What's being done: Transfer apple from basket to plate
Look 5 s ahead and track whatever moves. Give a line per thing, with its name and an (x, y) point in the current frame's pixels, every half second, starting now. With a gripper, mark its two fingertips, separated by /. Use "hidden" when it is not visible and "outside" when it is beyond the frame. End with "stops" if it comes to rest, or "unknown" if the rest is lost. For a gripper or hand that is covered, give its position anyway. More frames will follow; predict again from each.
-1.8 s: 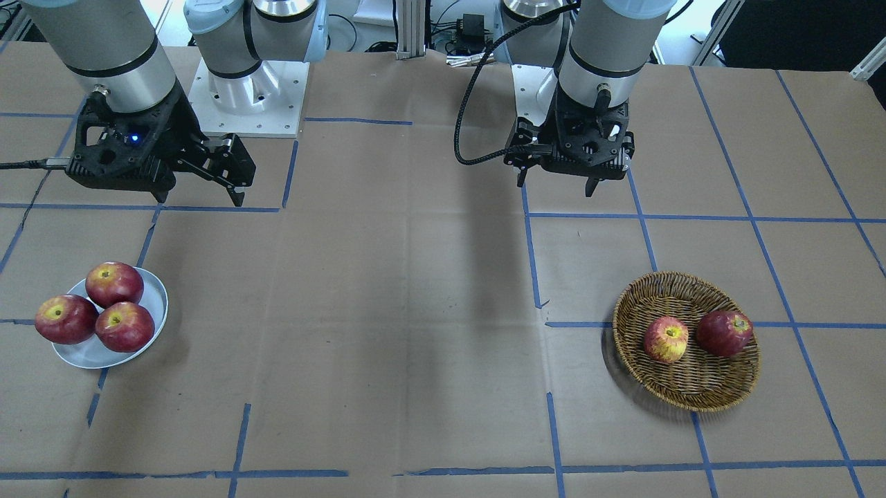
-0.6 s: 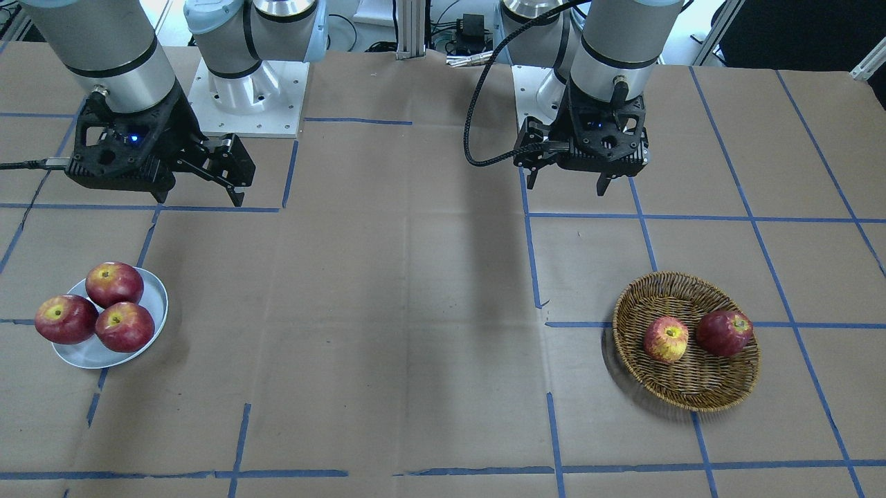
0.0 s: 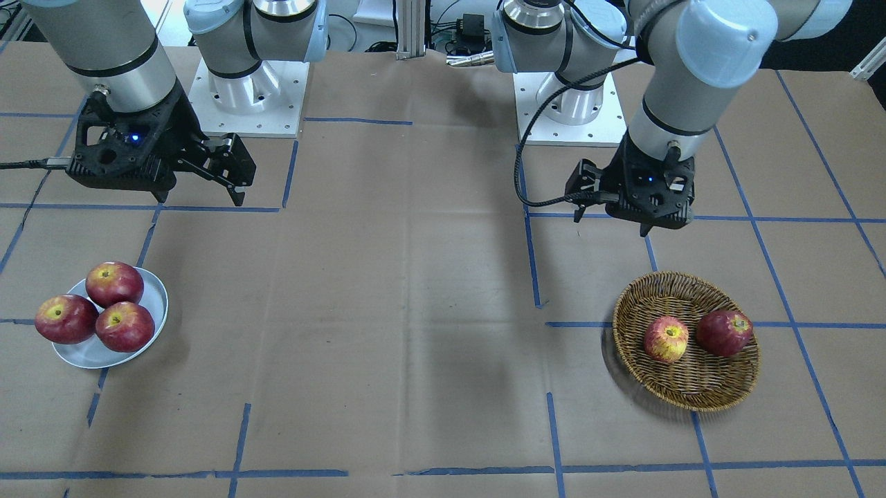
red-yellow apple: (667, 339) (667, 339) (667, 339) (667, 339) (667, 339) (667, 339) hidden hidden hidden hidden (407, 322)
robot's left gripper: (638, 231)/(578, 218) (676, 293)/(620, 279) (693, 339)/(639, 321) (693, 348)/(642, 331) (683, 350)/(636, 333) (676, 351)/(641, 338) (675, 345)/(646, 336) (594, 330)/(563, 325) (484, 326)/(454, 323) (428, 325)/(400, 323) (422, 325)/(394, 322)

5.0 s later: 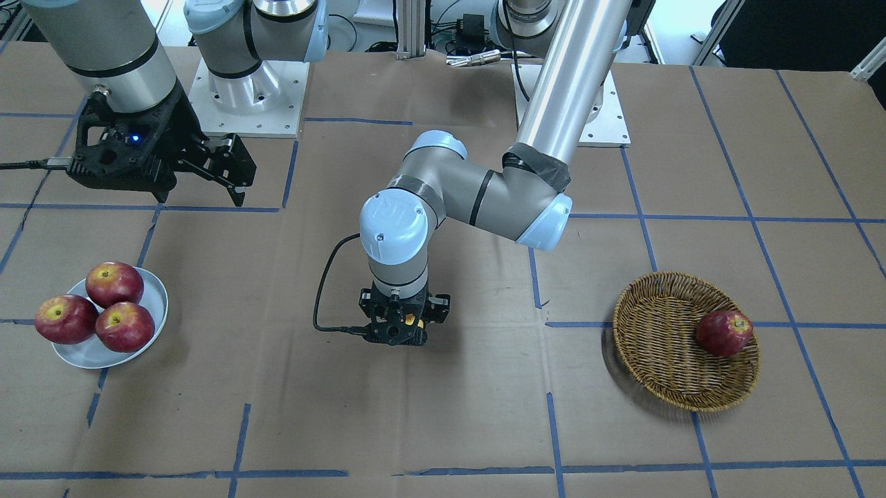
robot's left gripper: (422, 324)/(394, 322) (420, 328)/(390, 326) (421, 329)/(388, 326) (429, 327)/(379, 323) (465, 309)/(410, 306) (567, 246)/(503, 241) (642, 195)/(576, 192) (658, 193)/(590, 187) stops
robot's right gripper: (239, 201)/(169, 197) (239, 201)/(169, 197) (239, 201)/(169, 197) (239, 201)/(169, 197) (238, 201)/(169, 197) (241, 202)/(172, 198) (282, 231)/(216, 225) (384, 289)/(325, 283) (416, 319)/(364, 314) (419, 324)/(369, 320) (422, 329)/(372, 326)

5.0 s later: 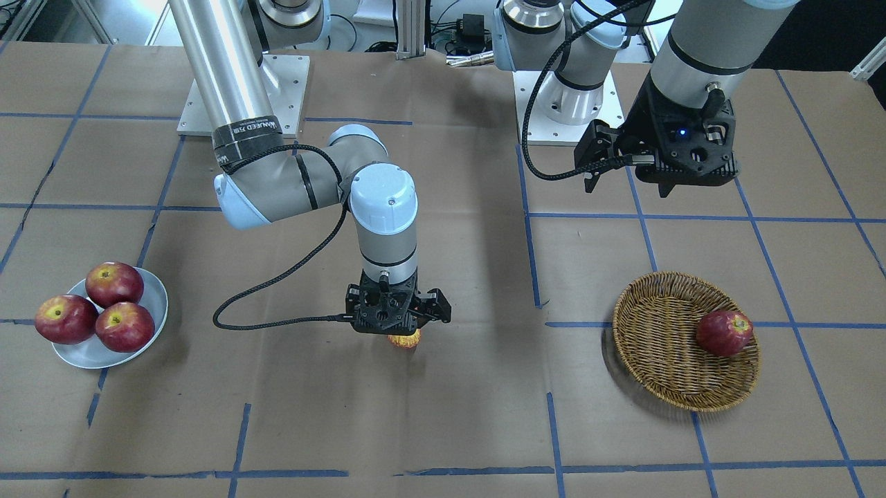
red-yellow apple: (404, 325) (404, 325) (404, 325) (404, 325) (362, 323) (302, 320) (242, 318) (169, 303) (90, 283) (73, 283) (78, 291)
robot's left gripper: (657, 193)/(590, 188) (657, 193)/(590, 188) (658, 192)/(591, 188) (658, 192)/(591, 188) (658, 192)/(591, 187) (663, 190)/(595, 185) (662, 184)/(594, 180) (657, 178)/(588, 173) (653, 167)/(585, 162) (655, 161)/(587, 156) (656, 153)/(587, 148)
robot's right gripper: (422, 329)/(372, 325) (424, 332)/(375, 329) (426, 332)/(376, 329) (429, 332)/(380, 330) (425, 339)/(387, 336) (412, 346)/(384, 344) (304, 333)/(270, 331) (150, 305)/(114, 307) (100, 286)/(66, 290) (101, 297)/(68, 300) (102, 303)/(70, 307)

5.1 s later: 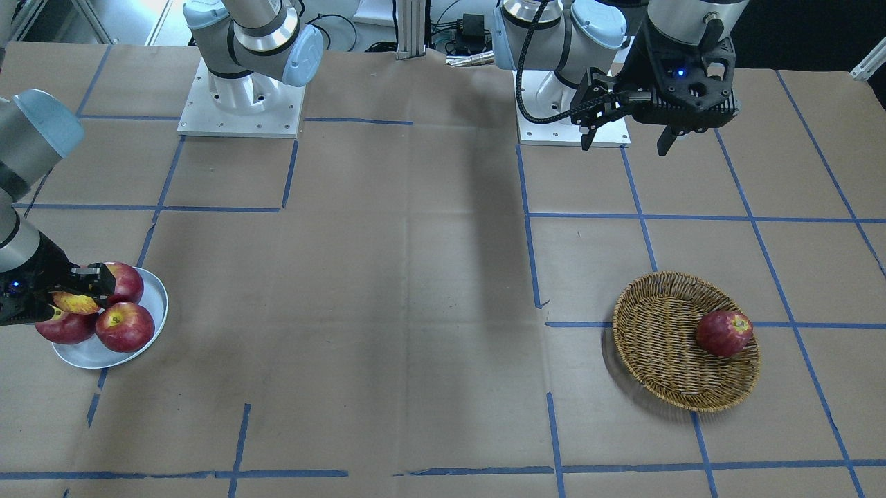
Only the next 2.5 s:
robot's right gripper: (103, 303)/(70, 307) (105, 301)/(51, 306) (78, 284)/(8, 290) (100, 254)/(25, 261) (206, 210)/(132, 212) (225, 203)/(153, 200)

